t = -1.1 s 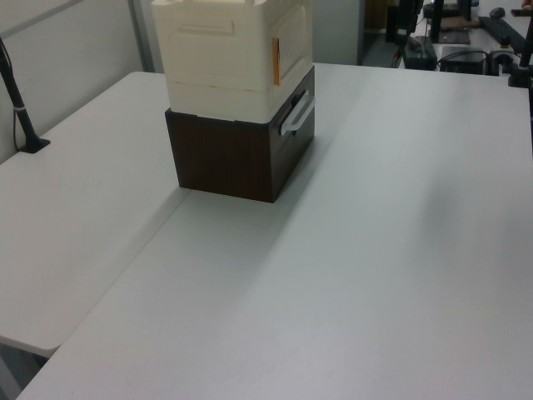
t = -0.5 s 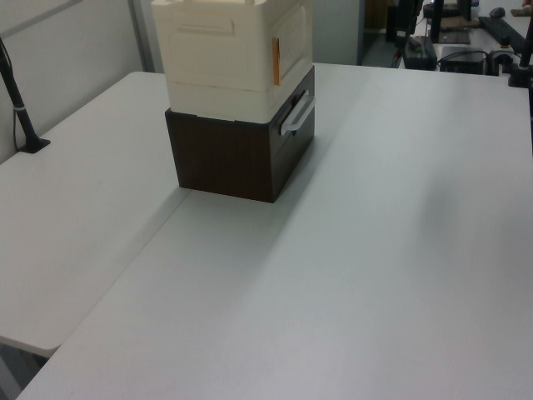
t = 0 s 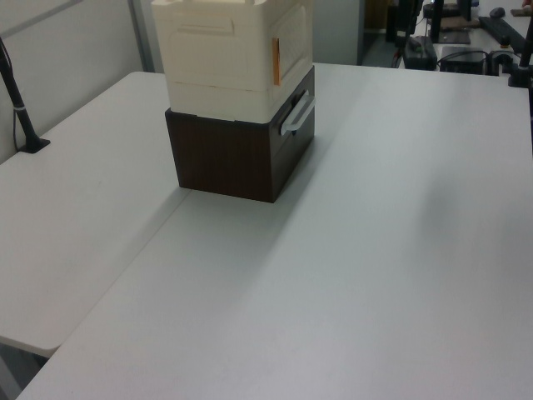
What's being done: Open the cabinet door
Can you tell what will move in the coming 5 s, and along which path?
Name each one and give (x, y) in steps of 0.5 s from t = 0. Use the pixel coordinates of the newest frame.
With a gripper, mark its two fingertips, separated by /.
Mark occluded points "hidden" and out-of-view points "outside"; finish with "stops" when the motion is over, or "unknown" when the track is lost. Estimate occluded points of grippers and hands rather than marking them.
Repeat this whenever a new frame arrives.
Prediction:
gripper: (410, 32)/(401, 45) (410, 32)/(401, 45) (409, 32)/(400, 45) (381, 30)/(376, 45) (356, 25)/(350, 41) (328, 22)/(320, 32) (311, 26)/(302, 34) (298, 34)/(289, 42) (289, 38)/(279, 44) (280, 40)/(271, 45) (276, 43)/(273, 45)

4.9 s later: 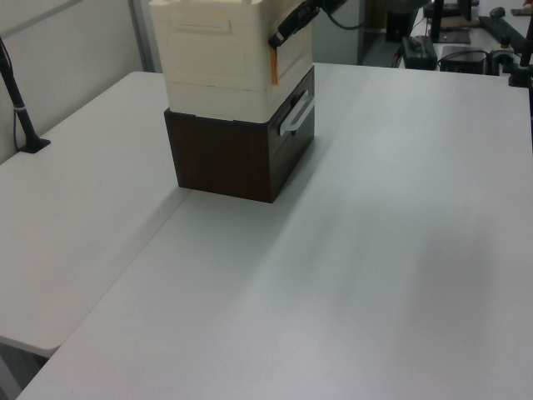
cream cabinet door with orange handle: (289, 43) (289, 43) (294, 45) (308, 46) (333, 42) (354, 36) (363, 30) stops
gripper: (278, 42)/(273, 45) (275, 44)/(273, 45) (294, 46)/(292, 47) (317, 48)/(315, 49) (363, 43)/(360, 48) (401, 29)/(400, 36) (425, 13)/(421, 21) (449, 1)/(444, 13) outside/(453, 9) (437, 8)/(430, 20) (420, 24)/(410, 37)

